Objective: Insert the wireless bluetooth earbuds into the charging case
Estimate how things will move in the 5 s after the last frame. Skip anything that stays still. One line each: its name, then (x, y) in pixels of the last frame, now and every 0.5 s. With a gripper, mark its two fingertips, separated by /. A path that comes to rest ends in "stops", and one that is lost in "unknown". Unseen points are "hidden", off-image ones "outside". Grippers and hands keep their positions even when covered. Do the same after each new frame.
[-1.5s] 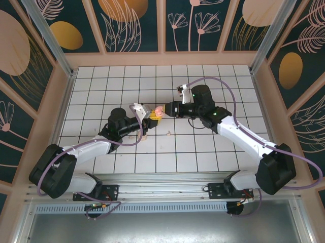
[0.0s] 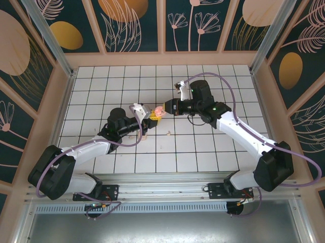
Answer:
round pink charging case: (159, 111) (159, 112) (159, 112) (144, 105) (123, 100) (114, 99) (111, 99) (108, 98) stops
pink earbud: (161, 109) (161, 110) (160, 110) (145, 103) (123, 98) (113, 97) (110, 96) (107, 96) stops
robot's left gripper: (159, 115)/(160, 117) (159, 115)/(160, 117) (159, 116)/(160, 119) (147, 109)/(149, 111) (121, 103)/(123, 103) (110, 102)/(112, 102) (109, 102)/(111, 102) stops
robot's right gripper: (163, 107)/(165, 107) (163, 109)/(164, 109) (162, 112)/(165, 111) (164, 100)/(169, 100) (147, 111)/(152, 111) (130, 126)/(135, 122) (134, 125)/(134, 118) (131, 127)/(129, 120) (130, 130)/(128, 124) (129, 130)/(128, 127) (131, 129)/(131, 128)

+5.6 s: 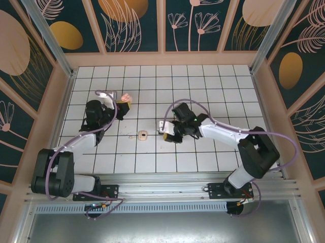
round pink charging case: (126, 99) (135, 98) (134, 97) (134, 97) (134, 97) (133, 97) (133, 99) stops
pink earbud: (126, 96) (135, 96) (134, 95) (134, 94) (134, 94) (133, 95) (133, 96) stops
robot's left gripper: (126, 102)/(128, 102) (135, 102)/(137, 102) (134, 101)/(136, 101) (134, 101)/(136, 101) (134, 101)/(136, 101) (134, 101)/(136, 101) (134, 103)/(136, 103) stops
robot's right gripper: (165, 138)/(165, 136) (170, 148)/(170, 146) (169, 150)/(168, 146) (166, 135)/(169, 131) (167, 140)/(172, 143) (166, 147)/(171, 151) (166, 146)/(171, 150) (167, 148)/(170, 150) (166, 145)/(170, 147) (168, 145)/(172, 147) (164, 143)/(168, 145)

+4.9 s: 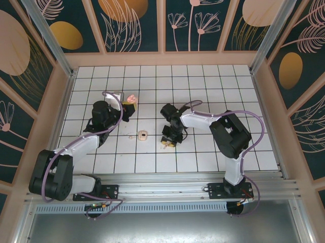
round pink charging case: (132, 100) (132, 100) (131, 100) (131, 100) (131, 101) (132, 104) (141, 111) (148, 115) stops
pink earbud: (132, 97) (132, 97) (131, 97) (131, 98) (131, 98) (132, 101) (141, 109) (149, 112) hidden hidden hidden
robot's left gripper: (132, 103)/(134, 104) (132, 103)/(134, 104) (132, 104)/(134, 104) (132, 104)/(134, 104) (132, 104)/(133, 104) (132, 108)/(134, 109) (141, 114)/(142, 116) (149, 118)/(150, 120) stops
robot's right gripper: (165, 143)/(169, 145) (164, 141)/(170, 143) (163, 142)/(169, 143) (163, 145)/(168, 146) (164, 145)/(168, 146) (165, 144)/(168, 144) (164, 124)/(167, 124) (161, 111)/(164, 111) (151, 111)/(154, 110) (149, 113)/(152, 112) (149, 114)/(152, 112)

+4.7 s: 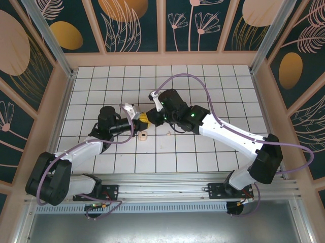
round pink charging case: (150, 114) (150, 114) (150, 113) (151, 113) (152, 114) (153, 115) (153, 114) (153, 114) (156, 112) (174, 107) (186, 113)
robot's left gripper: (151, 118)/(152, 120) (151, 117)/(152, 119) (151, 117)/(152, 119) (151, 117)/(152, 119) (152, 117)/(153, 119) (152, 118)/(152, 120) (151, 118)/(152, 120) (151, 118)/(152, 120) (152, 111)/(153, 113) (170, 100)/(172, 101) (183, 118)/(185, 118)
robot's right gripper: (148, 114)/(151, 113) (150, 114)/(152, 112) (150, 116)/(153, 114) (147, 118)/(154, 113) (159, 108)/(167, 101) (159, 121)/(162, 106) (155, 125)/(155, 111) (157, 125)/(157, 113) (169, 110)/(174, 103) (197, 99)/(204, 102) (205, 106)/(211, 111)

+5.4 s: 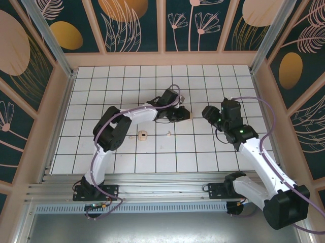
robot's left gripper: (187, 118)/(189, 118) (189, 122)/(191, 122) (188, 123)/(190, 123) (187, 124)/(190, 124) (182, 122)/(188, 122) (168, 114)/(175, 114) (137, 134)/(147, 134) (136, 136)/(146, 136) (138, 136)/(147, 136) (139, 135)/(146, 136) (147, 123)/(152, 127)
robot's right gripper: (206, 111)/(212, 115) (207, 110)/(213, 115) (207, 110)/(213, 114) (208, 110)/(214, 115) (207, 111)/(214, 115) (203, 112)/(209, 117) (193, 112)/(199, 116) (190, 111)/(197, 115) (190, 111)/(197, 115) (190, 112)/(197, 115) (186, 110)/(192, 113)

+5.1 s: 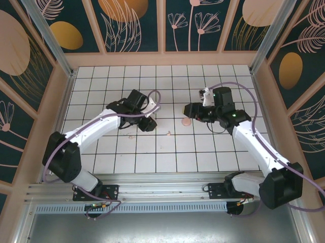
beige charging case: hidden (159, 125) (160, 124) (161, 123) (167, 118) (176, 110) (174, 117) (170, 117) (169, 118) stops
robot's left gripper: (149, 121)/(154, 125) (157, 118)/(159, 125) (159, 118)/(160, 126) (159, 117)/(160, 125) (160, 110)/(163, 123) (160, 108)/(164, 119) (165, 112)/(167, 123) (167, 114)/(167, 122) (165, 116)/(166, 120) stops
robot's right gripper: (183, 111)/(188, 113) (172, 121)/(176, 122) (162, 124)/(165, 125) (160, 121)/(161, 122) (165, 118)/(166, 118) (179, 113)/(180, 112) (179, 121)/(179, 118) (174, 121)/(174, 118) (174, 121)/(173, 112) (168, 122)/(169, 110) (167, 122)/(168, 114)

